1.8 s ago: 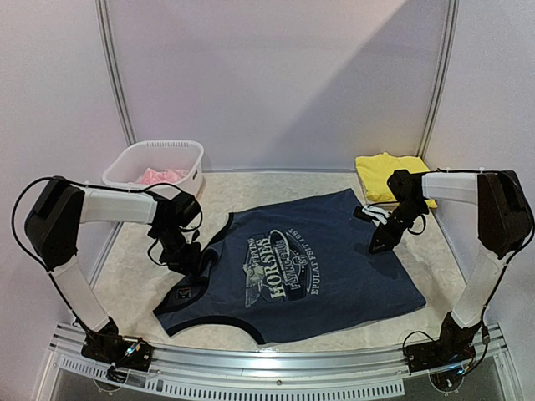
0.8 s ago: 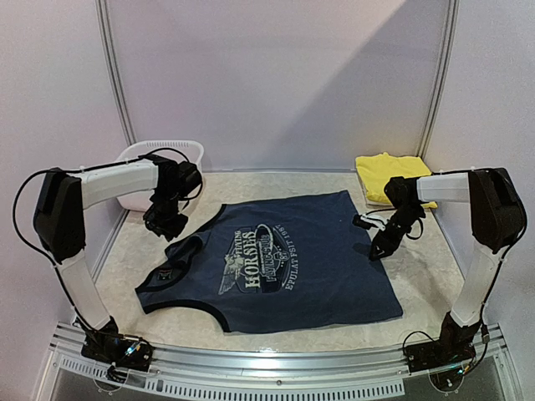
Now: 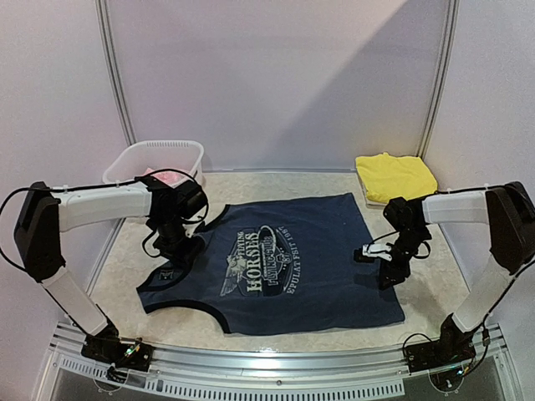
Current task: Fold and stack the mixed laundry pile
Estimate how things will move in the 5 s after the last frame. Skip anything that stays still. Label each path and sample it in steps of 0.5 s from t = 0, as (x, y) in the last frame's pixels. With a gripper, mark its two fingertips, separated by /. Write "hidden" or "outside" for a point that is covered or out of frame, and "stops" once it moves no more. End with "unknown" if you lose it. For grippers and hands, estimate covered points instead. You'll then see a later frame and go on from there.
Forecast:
navy printed tank top: (280, 268) (292, 278) (293, 278) (293, 278) (293, 278) (289, 276) stops
robot's left gripper: (181, 263)/(190, 267) (186, 252)/(194, 256) (190, 254)/(198, 257) (189, 257)/(198, 261) (186, 248)/(186, 248) (174, 212)/(174, 212) (162, 216)/(170, 226) (179, 237)/(191, 243) (222, 242)/(232, 249) (228, 221)/(239, 225) (201, 254)/(213, 257)
robot's right gripper: (382, 290)/(383, 279) (402, 305)/(401, 293) (400, 304)/(400, 292) (400, 305)/(399, 293) (400, 305)/(399, 293) (399, 304)/(399, 293) (398, 305)/(398, 294) (394, 293)/(395, 281) (376, 241)/(380, 230) (364, 227)/(370, 219) (367, 239)/(374, 231)

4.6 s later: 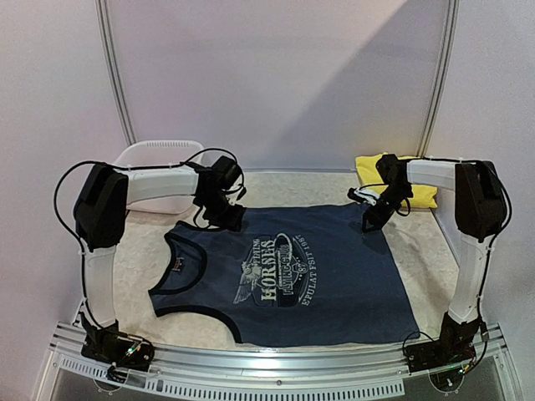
robot's left gripper: (229, 227)/(240, 230) (187, 251)/(200, 253) (160, 296)/(168, 297) (156, 307)/(163, 305) (157, 264)/(171, 263) (228, 203)/(241, 204) (236, 201)/(248, 200) (244, 209)/(248, 208) (241, 209)/(241, 209) stops
robot's right gripper: (364, 231)/(371, 223) (367, 239)/(374, 231) (368, 238)/(375, 230) (368, 231)/(376, 222) (366, 197)/(374, 189) (365, 206)/(373, 198) (366, 207)/(374, 199) (365, 202)/(373, 194) (362, 199)/(368, 190) (362, 204)/(367, 194) (362, 208)/(363, 200)

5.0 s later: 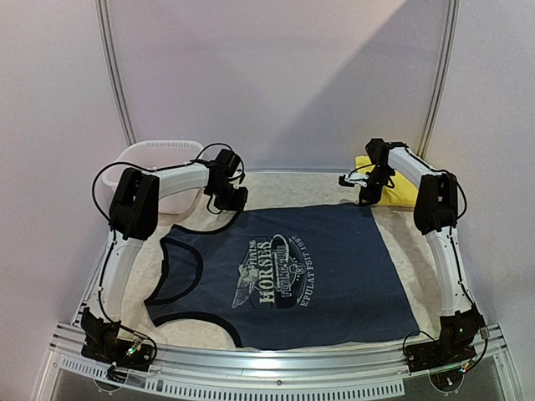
robot's left gripper: (242, 209)/(242, 209) (242, 209)/(242, 209) (240, 202)/(240, 202) (240, 196)/(240, 196) (241, 196)/(241, 196) (241, 197)/(241, 197) (241, 197)/(241, 197) (241, 198)/(241, 198) (240, 200)/(240, 200) (238, 200)/(238, 200) (232, 201)/(232, 201)
robot's right gripper: (362, 208)/(363, 200) (359, 205)/(359, 205) (361, 188)/(361, 188) (360, 199)/(361, 196) (354, 208)/(357, 200) (354, 198)/(358, 189) (357, 202)/(360, 194) (355, 201)/(356, 200) (353, 194)/(353, 193) (365, 192)/(365, 191) (368, 186)/(368, 186)

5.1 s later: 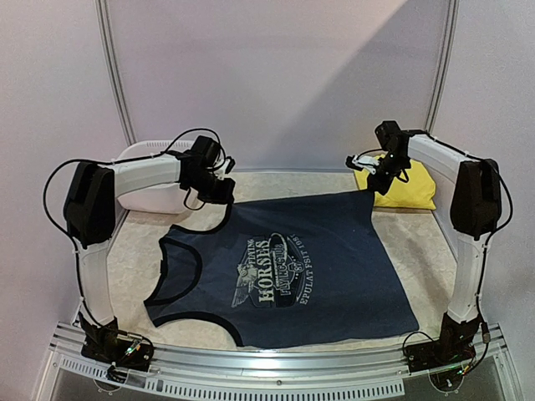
navy printed tank top: (284, 272) (283, 280) (283, 286) stops
robot's left gripper: (233, 201)/(233, 201) (235, 216)/(235, 216) (236, 233)/(236, 233) (237, 239)/(237, 239) (239, 237)/(239, 237) (239, 245)/(239, 245) (238, 251)/(238, 251) (239, 258)/(239, 258) (224, 236)/(231, 240) (175, 210)/(187, 211) (172, 218)/(182, 217)
robot's right gripper: (370, 190)/(370, 190) (378, 206)/(378, 205) (382, 228)/(382, 227) (384, 230)/(385, 230) (385, 238)/(385, 237) (387, 243)/(387, 242) (387, 248)/(387, 248) (387, 258)/(388, 257) (384, 247)/(387, 240) (374, 241)/(378, 235) (373, 241)/(377, 235)

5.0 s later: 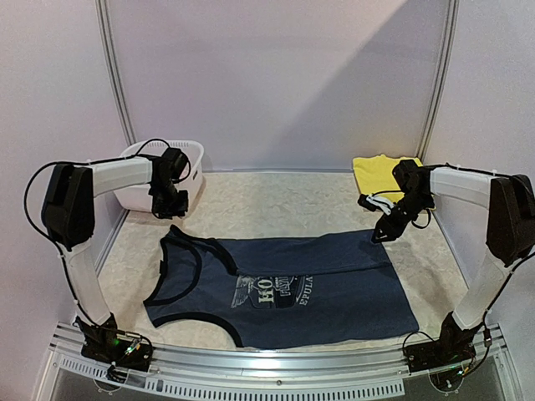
navy printed tank top: (283, 290) (283, 290) (283, 290) (283, 290) (283, 290) (283, 290) (283, 290) (283, 290) (283, 290) (286, 287) (292, 282)
robot's left gripper: (172, 218)/(181, 217) (169, 222)/(179, 222) (168, 226)/(176, 226) (171, 228)/(173, 228) (163, 232)/(163, 232) (160, 249)/(165, 248) (163, 222)/(168, 222) (176, 236)/(176, 236) (175, 243)/(175, 243) (176, 241)/(176, 241) (181, 235)/(181, 235)

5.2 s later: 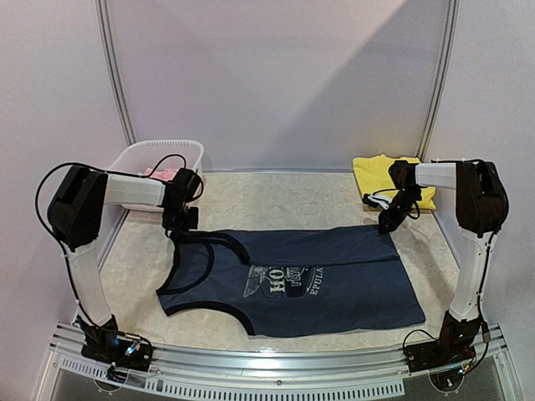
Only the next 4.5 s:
robot's left gripper: (185, 227)/(185, 227) (214, 190)/(219, 192) (224, 223)/(228, 227) (211, 234)/(216, 239) (192, 252)/(195, 256) (169, 302)/(169, 307) (215, 300)/(214, 307) (256, 331)/(255, 338) (258, 333)/(257, 341) (251, 330)/(249, 339)
robot's right gripper: (382, 233)/(385, 229) (396, 214)/(400, 205) (428, 305)/(424, 294) (426, 326)/(420, 315) (421, 320)/(421, 318) stops

